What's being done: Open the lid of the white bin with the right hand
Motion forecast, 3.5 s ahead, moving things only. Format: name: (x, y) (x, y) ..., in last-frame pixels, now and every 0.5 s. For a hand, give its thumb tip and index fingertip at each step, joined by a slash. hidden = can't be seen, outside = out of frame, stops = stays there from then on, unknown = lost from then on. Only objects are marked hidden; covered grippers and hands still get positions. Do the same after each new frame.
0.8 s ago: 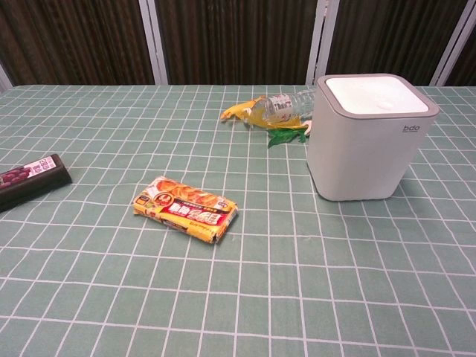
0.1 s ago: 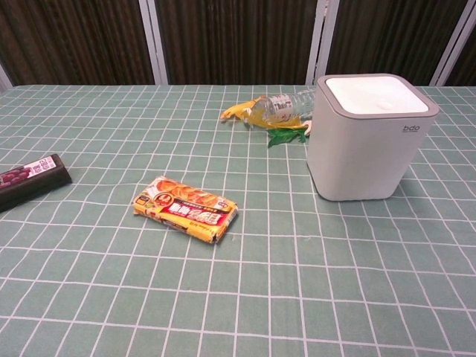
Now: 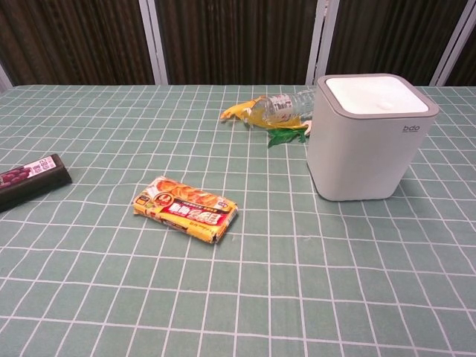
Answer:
white bin lid: (376, 94) (376, 94) (376, 94) (376, 96) (372, 65) (369, 57) stops
right robot hand: outside outside (451, 123)/(405, 92) (447, 141)/(402, 105) (470, 92)/(437, 56) outside outside outside

